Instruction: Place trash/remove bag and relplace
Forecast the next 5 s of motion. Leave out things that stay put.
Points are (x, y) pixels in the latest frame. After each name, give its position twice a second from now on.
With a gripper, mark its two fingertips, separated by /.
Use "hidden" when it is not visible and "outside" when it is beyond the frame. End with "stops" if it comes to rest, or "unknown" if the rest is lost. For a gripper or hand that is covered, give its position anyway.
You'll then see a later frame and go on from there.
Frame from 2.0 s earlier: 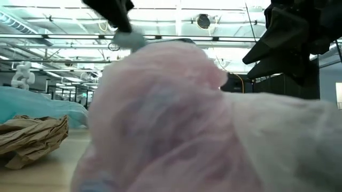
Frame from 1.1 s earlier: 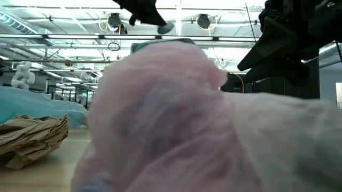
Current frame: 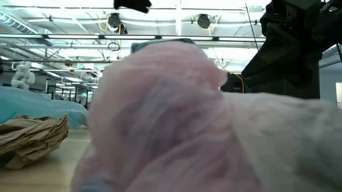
crumpled brown paper: (31, 140) (31, 140) (31, 140) (34, 141) (55, 78) (102, 5) (136, 8) (165, 27) (172, 34) hidden hidden
robot's left gripper: (149, 13)/(151, 8) (93, 7)/outside (37, 64)/(19, 50) (33, 139)/(13, 142) (65, 83)/(65, 83) outside (147, 2)/(147, 2) (165, 30)/(166, 29) (167, 38)/(171, 34) (163, 39)/(168, 36) (152, 7)/outside
robot's right gripper: (244, 75)/(248, 84) (244, 75)/(249, 85) (244, 74)/(249, 85) (245, 71)/(249, 83) (242, 66)/(246, 79) (243, 66)/(246, 79) (243, 67)/(247, 80) (244, 69)/(247, 81) (245, 71)/(248, 83) stops

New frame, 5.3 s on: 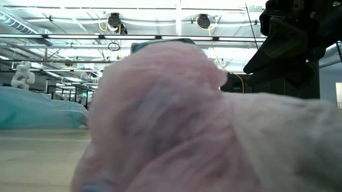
robot's left gripper: outside outside outside outside outside outside outside outside (153, 20)/(153, 20) (168, 51)/(170, 50) (157, 47)/(161, 43)
robot's right gripper: (245, 71)/(249, 83) (245, 69)/(248, 82) (244, 68)/(247, 80) (244, 68)/(247, 80) (247, 65)/(251, 79) (253, 54)/(257, 72) (262, 34)/(265, 57) (253, 41)/(254, 60) (239, 53)/(242, 67) (240, 55)/(242, 69) (245, 63)/(247, 76)

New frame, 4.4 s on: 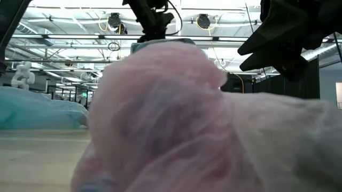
pink and white plastic wad: (195, 131) (195, 131) (195, 131) (195, 131) (195, 131) (196, 131) (198, 135) (221, 90) hidden (167, 1) hidden
robot's left gripper: (165, 51)/(167, 50) (162, 50)/(166, 47) (140, 9)/(143, 3) (111, 28)/(112, 20) (52, 84)/(49, 79) (20, 107)/(15, 104) (30, 102)/(25, 95) (34, 96)/(30, 86) (36, 92)/(32, 81) (64, 88)/(63, 77) (137, 52)/(138, 39)
robot's right gripper: (239, 53)/(241, 67) (244, 63)/(246, 75) (244, 62)/(243, 77) (234, 1)/(230, 22) outside (243, 13)/(224, 63) (212, 68)/(195, 114) (196, 121)/(194, 122) outside outside (167, 27)/(168, 27)

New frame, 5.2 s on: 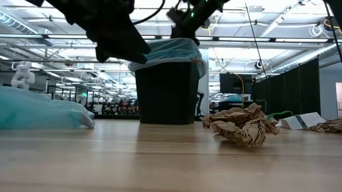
small pale pink wad: hidden hidden hidden hidden hidden hidden hidden (311, 82) (228, 19) (188, 34) hidden
robot's left gripper: (145, 60)/(148, 51) (148, 64)/(151, 56) (148, 63)/(151, 56) (149, 63)/(151, 55) (149, 63)/(151, 55) (149, 63)/(151, 55) (149, 63)/(151, 55) (149, 63)/(151, 55) (149, 63)/(151, 56) (150, 63)/(152, 57) (152, 59)/(155, 53)
robot's right gripper: (166, 48)/(167, 49) (172, 44)/(177, 48) (223, 27)/(226, 30) (291, 45)/(293, 51) outside outside outside (313, 75)/(313, 75) (221, 7)/(221, 7) (182, 27)/(182, 27) (171, 40)/(173, 42)

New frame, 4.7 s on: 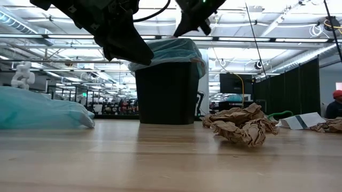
brown paper ball: (243, 126) (243, 126) (243, 126) (243, 126) (243, 126) (243, 126) (241, 125) (237, 125) hidden (166, 5) hidden
robot's left gripper: (150, 63)/(152, 57) (154, 58)/(156, 51) (164, 54)/(167, 47) (175, 26)/(175, 17) (186, 8)/outside (219, 70)/(217, 62) (233, 124)/(234, 123) (231, 100)/(231, 100) outside (165, 19)/(165, 19) (168, 53)/(170, 51)
robot's right gripper: (175, 36)/(175, 36) (174, 33)/(178, 36) (221, 13)/(224, 18) (281, 26)/(283, 35) (294, 62)/(297, 72) (295, 71)/(298, 80) (301, 68)/(303, 79) (301, 67)/(303, 78) (301, 68)/(302, 78) (295, 69)/(296, 77) (289, 74)/(291, 80)

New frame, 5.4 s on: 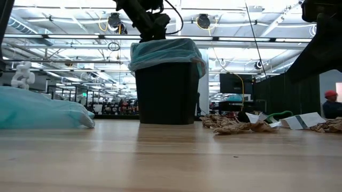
crumpled brown paper: (220, 121) (220, 121) (220, 121) (220, 121) (221, 121) (222, 122) (224, 122) (230, 62) hidden hidden hidden
white paper strip: (263, 120) (263, 120) (263, 120) (263, 120) (264, 120) (265, 120) (266, 121) (284, 123) stops
robot's left gripper: (165, 56)/(169, 53) (167, 36)/(171, 34) (187, 26)/(188, 20) (213, 76)/(215, 73) (220, 95)/(224, 96) (221, 113)/(225, 113) (225, 136)/(226, 136) (230, 63)/(230, 63) outside (169, 30)/(170, 29) (160, 45)/(164, 43)
robot's right gripper: (289, 73)/(291, 80) (289, 73)/(291, 80) (296, 73)/(297, 80) (307, 72)/(308, 80) stops

